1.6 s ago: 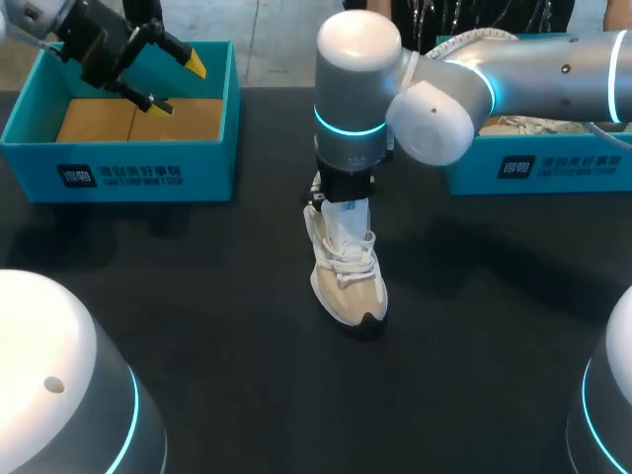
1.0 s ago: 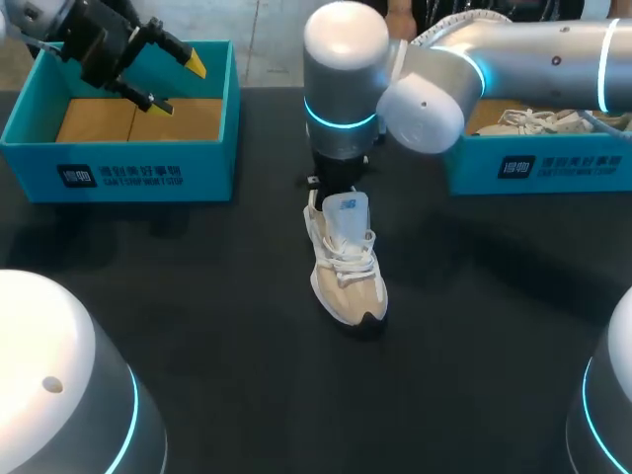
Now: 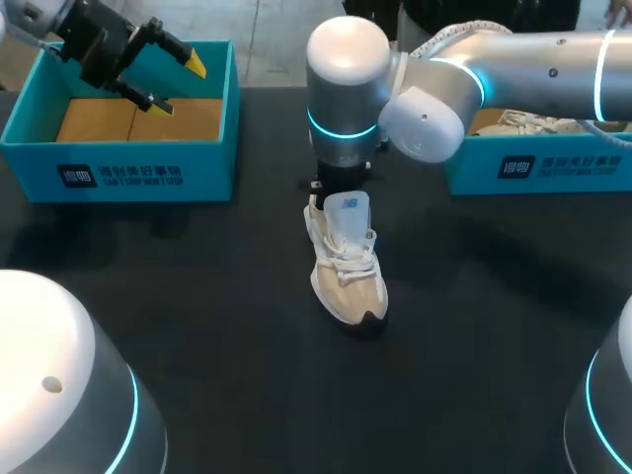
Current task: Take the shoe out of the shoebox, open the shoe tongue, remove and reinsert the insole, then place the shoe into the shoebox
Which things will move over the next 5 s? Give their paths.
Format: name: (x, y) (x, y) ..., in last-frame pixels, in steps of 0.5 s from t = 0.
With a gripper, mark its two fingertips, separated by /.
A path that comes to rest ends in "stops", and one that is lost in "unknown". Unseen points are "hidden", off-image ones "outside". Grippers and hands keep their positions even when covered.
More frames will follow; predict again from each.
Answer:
robot's right gripper: (338, 209)/(338, 209) (337, 209)/(337, 209) (337, 213)/(337, 213) (337, 219)/(340, 219) (323, 222)/(361, 214) (316, 221)/(364, 211) (319, 212)/(368, 201) (312, 210)/(355, 202) (338, 222)/(346, 221) (343, 220)/(355, 219) (338, 214)/(352, 211)

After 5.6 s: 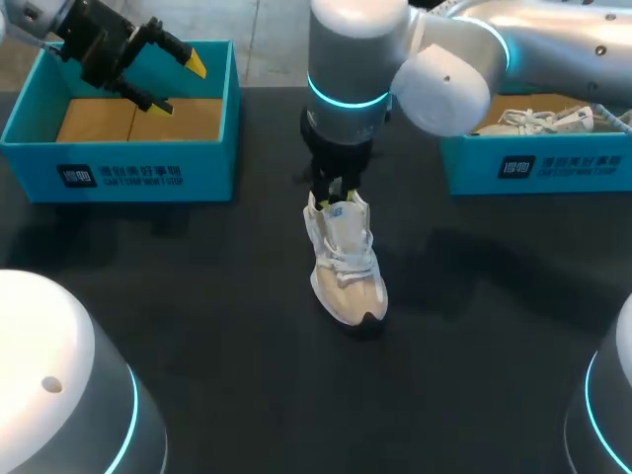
beige and white sneaker: (346, 253) (346, 253) (346, 253) (346, 253) (346, 253) (346, 253) (346, 251) (344, 234) (341, 213) (349, 182) (372, 151)
robot's right gripper: (325, 203)/(342, 196) (313, 207)/(346, 179) (332, 199)/(356, 162) (337, 176)/(339, 136) (331, 187)/(328, 150) (338, 200)/(332, 163) (335, 192)/(330, 171) (329, 189)/(329, 184) (327, 174)/(326, 169) (340, 125)/(339, 120) (357, 90)/(357, 85)

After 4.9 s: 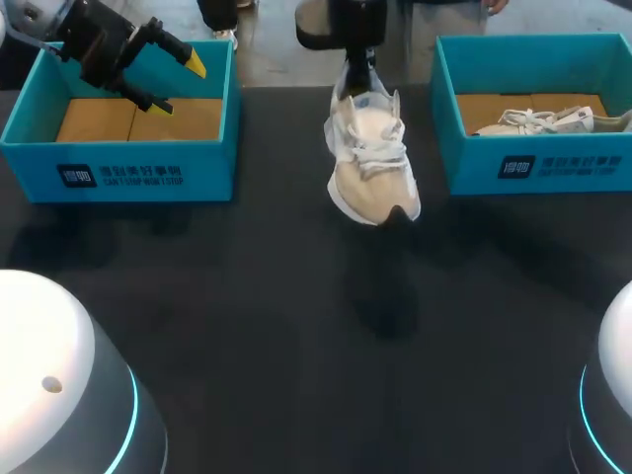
beige and white sneaker: (371, 150) (375, 152) (411, 137) (438, 124) (462, 115) (481, 106) (515, 88) (568, 59) (590, 49) (593, 52) (571, 56)
robot's right gripper: (357, 92)/(356, 87) (360, 92)/(360, 87) (388, 83)/(387, 78) (427, 55)/(425, 50) (457, 44)/(456, 38) (458, 44)/(456, 38) (493, 32)/(491, 27) (538, 8)/(536, 3) (560, 4)/outside (580, 8)/(578, 3) (593, 9)/(595, 5)

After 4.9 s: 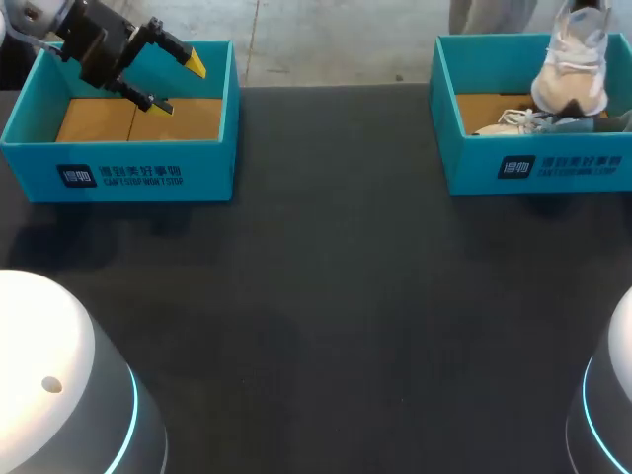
beige and white sneaker: (574, 57) (561, 53) (550, 50) (548, 42) (547, 29) (547, 21) (548, 21) (549, 23) (550, 39) (554, 60) (558, 77)
robot's right gripper: (589, 10)/(590, 5) (607, 13)/(610, 9) (613, 16)/(619, 12) (614, 15)/(620, 12) (627, 5)/outside (626, 10)/outside (626, 10)/outside outside outside outside outside

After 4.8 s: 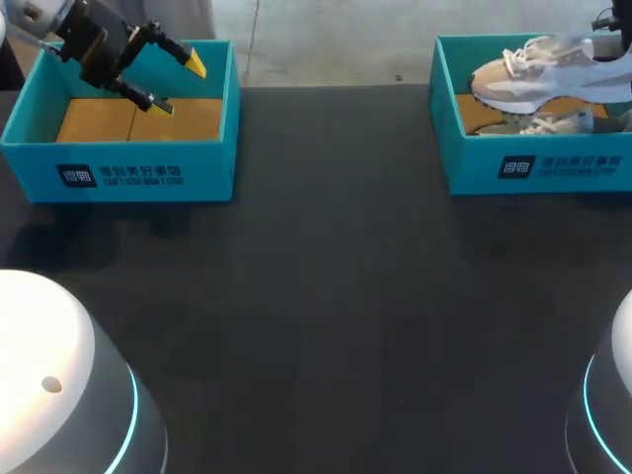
beige and white sneaker: (558, 74) (557, 80) (559, 81) (563, 75) (565, 62) (561, 54) (557, 47) (550, 49) (542, 60) (540, 65) (539, 70)
robot's right gripper: outside outside outside outside outside outside outside (627, 36)/outside (619, 49)/(626, 47) (617, 55)/(623, 53) (614, 60)/(620, 58)

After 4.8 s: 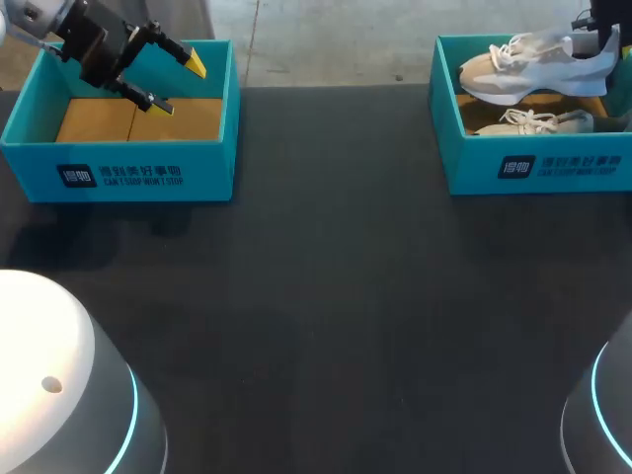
beige and white sneaker: (539, 67) (538, 74) (536, 82) (535, 87) (534, 89) (532, 91) stops
robot's right gripper: (615, 58)/(621, 57) (612, 63)/(619, 62) (609, 70)/(616, 68) (609, 77)/(615, 76) (608, 76)/(615, 75) (604, 82)/(610, 80) (603, 91)/(609, 89) (598, 89)/(619, 84) (597, 75)/(619, 69) (590, 69)/(613, 62) (585, 66)/(611, 56)

